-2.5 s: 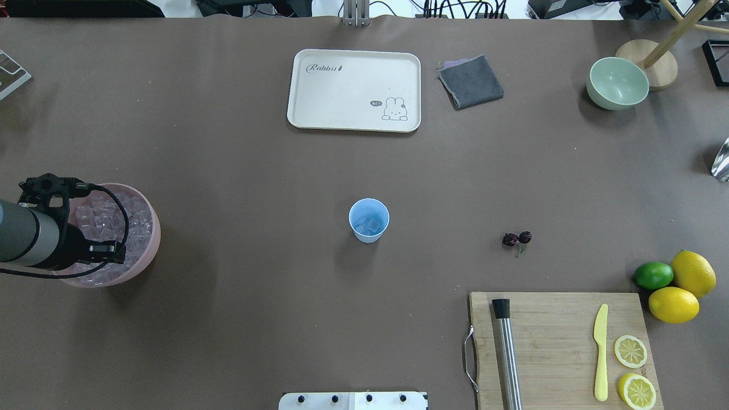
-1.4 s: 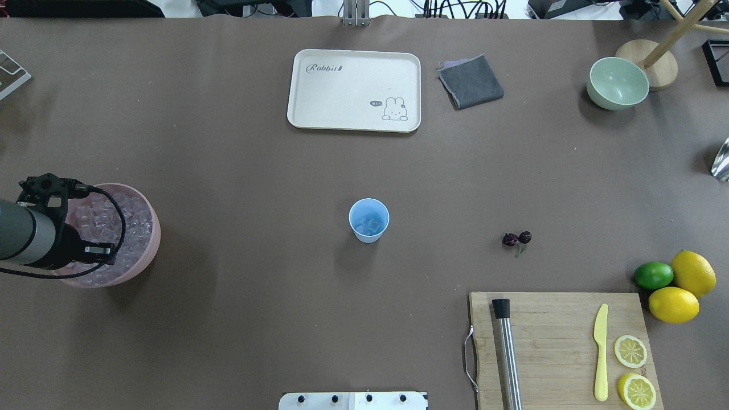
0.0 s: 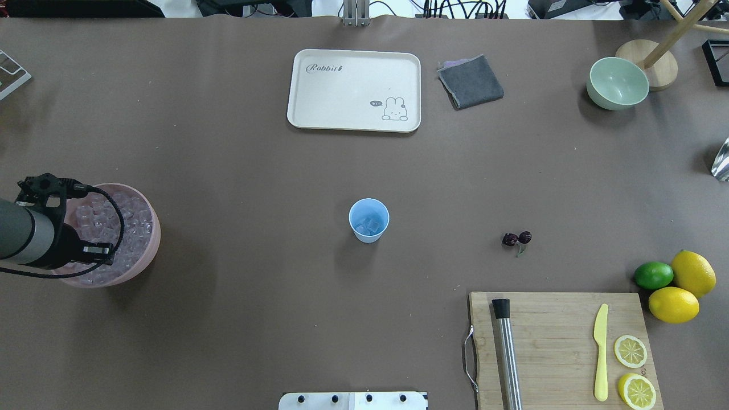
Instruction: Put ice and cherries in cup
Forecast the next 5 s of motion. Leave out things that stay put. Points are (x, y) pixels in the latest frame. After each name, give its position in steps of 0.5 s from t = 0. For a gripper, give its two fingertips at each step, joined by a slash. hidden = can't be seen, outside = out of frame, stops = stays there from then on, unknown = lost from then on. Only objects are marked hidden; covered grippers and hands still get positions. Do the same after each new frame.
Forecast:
clear ice cube: (107, 259) (107, 259) (107, 259) (104, 256) (107, 243) (170, 173) (275, 164) (350, 200) (371, 212) (374, 218) (372, 223)
robot's left gripper: (91, 258)/(112, 259) (94, 258)/(114, 259) (98, 258)/(112, 259) (97, 256)/(110, 257) (93, 222)/(106, 222) (159, 154)/(172, 153) (275, 157)/(287, 154) (348, 197)/(360, 195) (357, 205)/(370, 203) (359, 210)/(371, 209) (359, 214)/(379, 213)

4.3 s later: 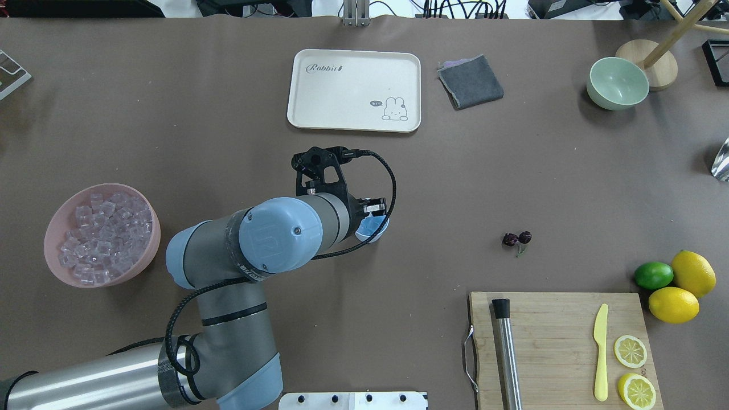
robot's left gripper: (357, 206)/(369, 205) (362, 215)/(375, 214) (341, 200)/(383, 198) (271, 136)/(318, 133) (129, 68)/(178, 67) (24, 30)/(81, 32) (6, 27)/(65, 30) (4, 29)/(63, 32) stops
robot's right gripper: outside outside outside outside (611, 124)/(657, 120) (497, 202)/(538, 187) (487, 236)/(515, 208) (501, 240)/(524, 209) (507, 241)/(530, 211) (508, 242)/(531, 213) (511, 239)/(527, 219)

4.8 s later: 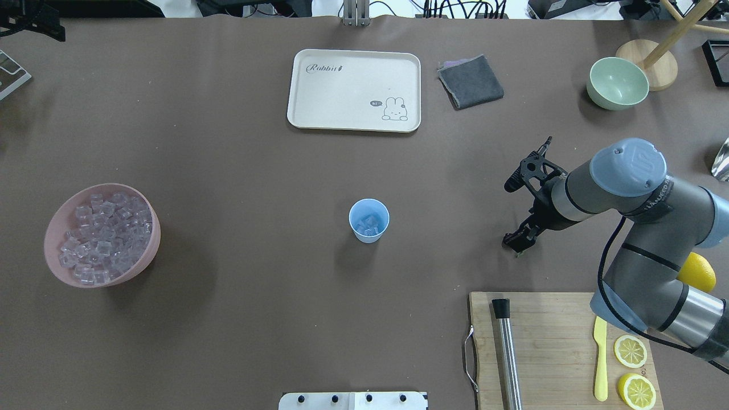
pair of dark cherries: (517, 239) (517, 239) (517, 239) (517, 239) (517, 239) (516, 238) (503, 230) (475, 211) (437, 195) (395, 200) (363, 222)
robot's left gripper: (2, 34)/(61, 36) (1, 34)/(60, 36) outside/(58, 35) outside/(57, 35) outside/(57, 34) outside/(52, 31) outside/(52, 30) outside/(52, 32) outside/(53, 35) outside/(50, 36) outside/(34, 40)
robot's right gripper: (510, 241)/(530, 216) (513, 239)/(528, 220) (513, 243)/(528, 224) (513, 248)/(528, 228) (516, 247)/(528, 232) (518, 244)/(523, 237) (508, 239)/(513, 232) (478, 216)/(484, 210) (434, 195)/(441, 189) (385, 200)/(393, 194) (355, 227)/(364, 221)

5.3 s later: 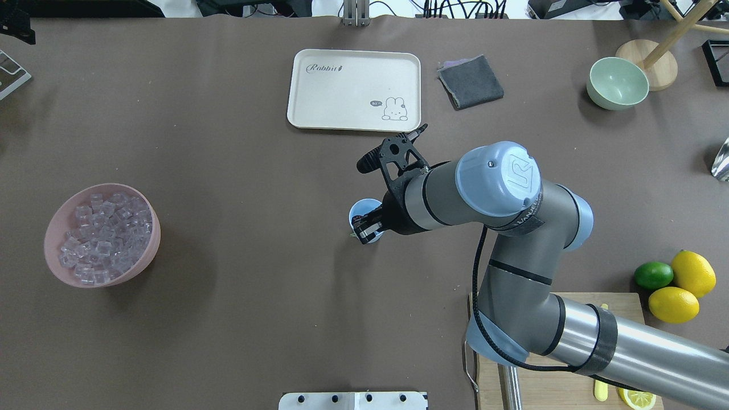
robot's left gripper: outside/(31, 39) outside/(30, 38) outside/(29, 37) outside/(31, 35) outside/(33, 39) outside/(28, 37) outside/(5, 58) outside outside outside outside
robot's right gripper: (355, 228)/(363, 222) (361, 220)/(369, 214) (365, 218)/(373, 213) (360, 221)/(381, 209) (370, 204)/(409, 186) (476, 151)/(515, 142) (622, 143)/(663, 129) outside outside outside outside

